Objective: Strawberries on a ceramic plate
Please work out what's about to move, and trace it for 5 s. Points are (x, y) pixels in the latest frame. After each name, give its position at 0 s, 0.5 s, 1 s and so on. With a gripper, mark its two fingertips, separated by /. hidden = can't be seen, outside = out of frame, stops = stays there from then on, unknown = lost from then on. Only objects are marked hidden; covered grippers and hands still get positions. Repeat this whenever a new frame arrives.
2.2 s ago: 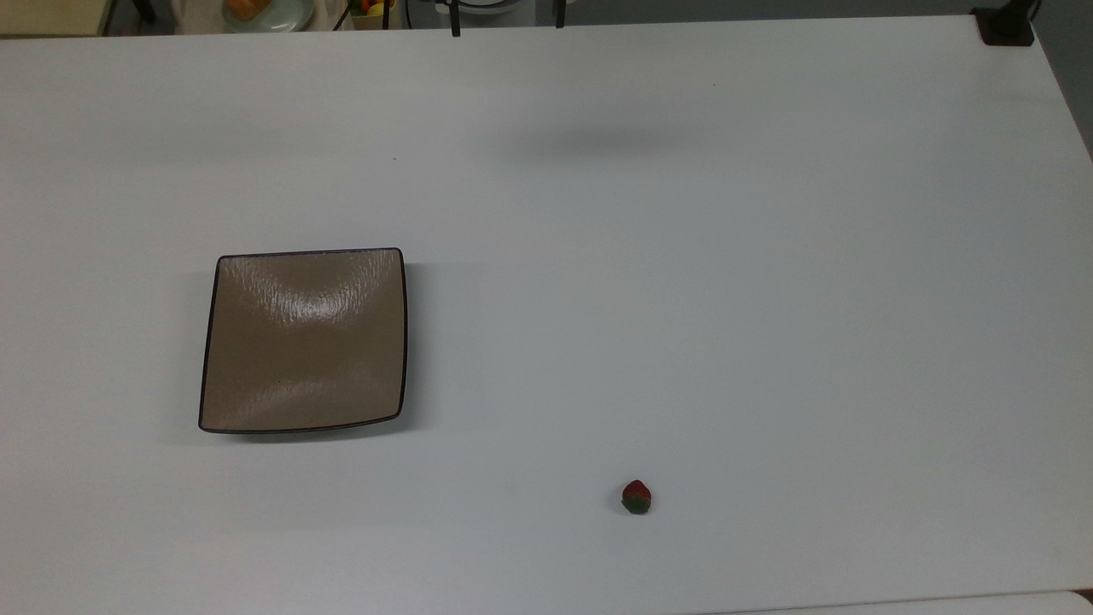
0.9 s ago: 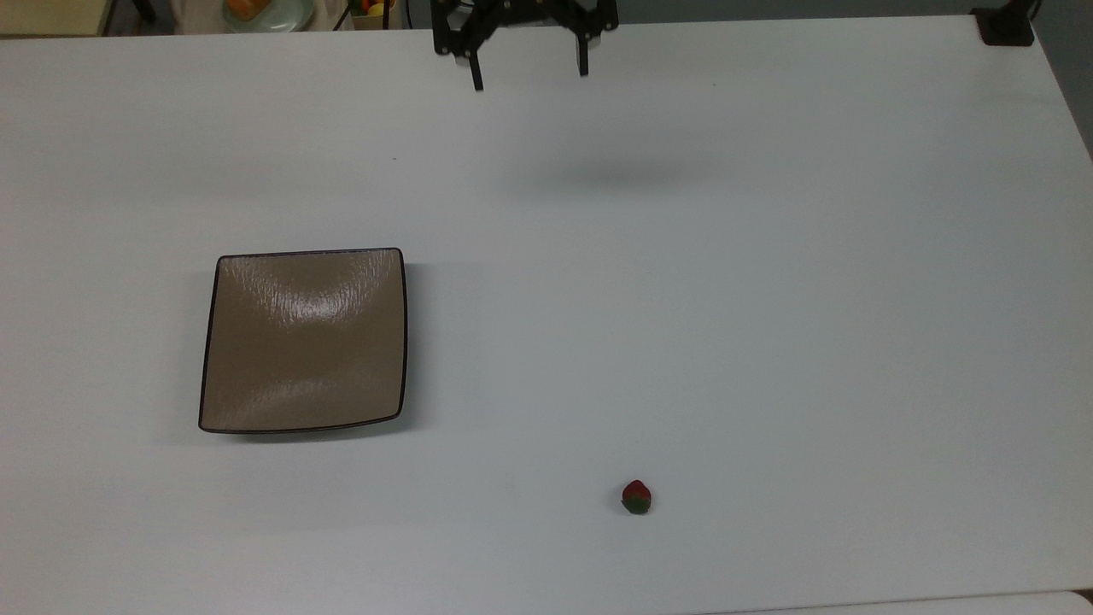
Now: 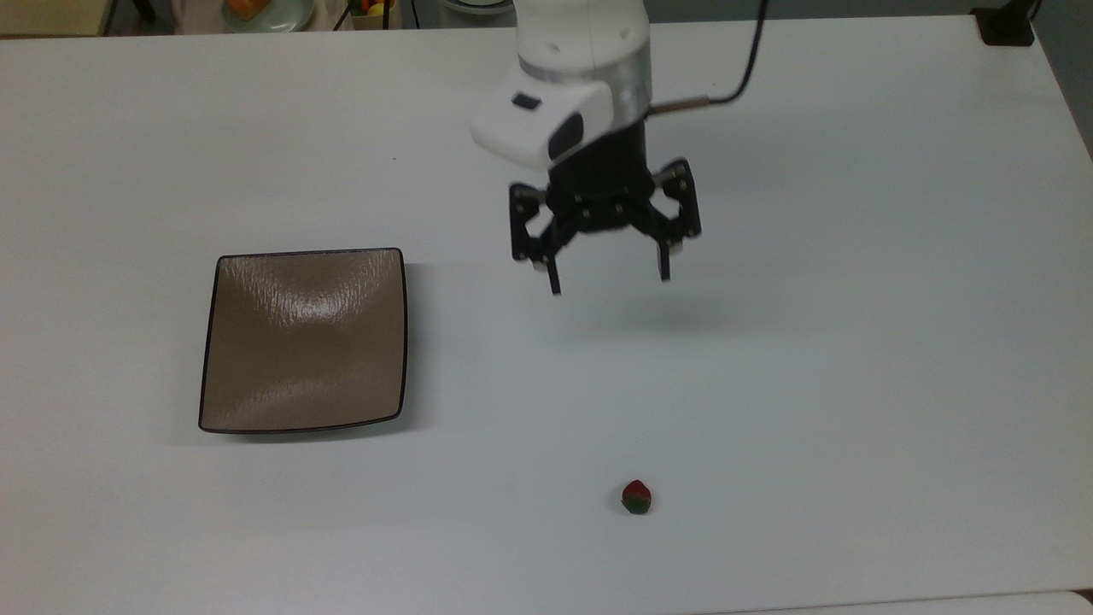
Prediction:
red and green strawberry: (637, 497) (637, 497) (637, 497) (637, 497) (637, 497) (637, 497) (637, 497) (639, 494) (623, 475) (540, 402) (428, 305)
gripper: (558, 287)/(658, 275) (604, 402)/(698, 392) (607, 453)/(697, 445) (604, 485)/(688, 477) (595, 496)/(675, 488) (608, 502)/(663, 496) (624, 505)/(651, 502) (629, 507)/(657, 504) (610, 490)/(643, 487) (521, 405)/(556, 405) (412, 313)/(447, 313)

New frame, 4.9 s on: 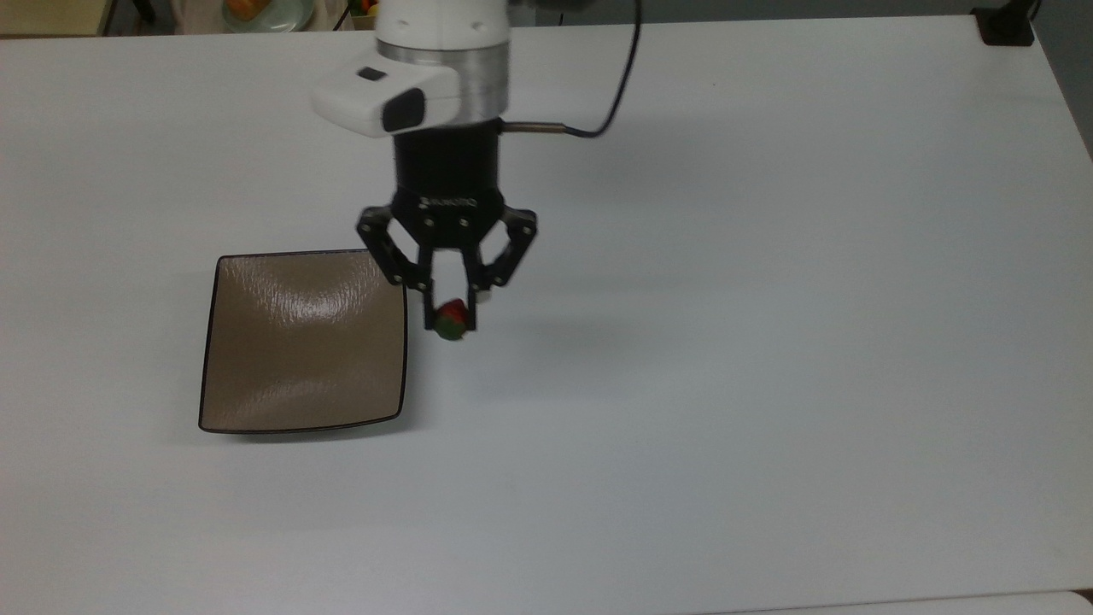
red and green strawberry: (451, 319) (340, 268) (289, 261) (273, 281) (293, 319) (312, 340) stops
gripper: (430, 324)/(466, 325) (320, 270)/(354, 266) (248, 254)/(280, 247) (260, 290)/(288, 283) (277, 334)/(304, 327) (299, 346)/(325, 338) (282, 348)/(340, 330) (260, 314)/(343, 291) (266, 74)/(361, 58) outside (427, 9)/(523, 3)

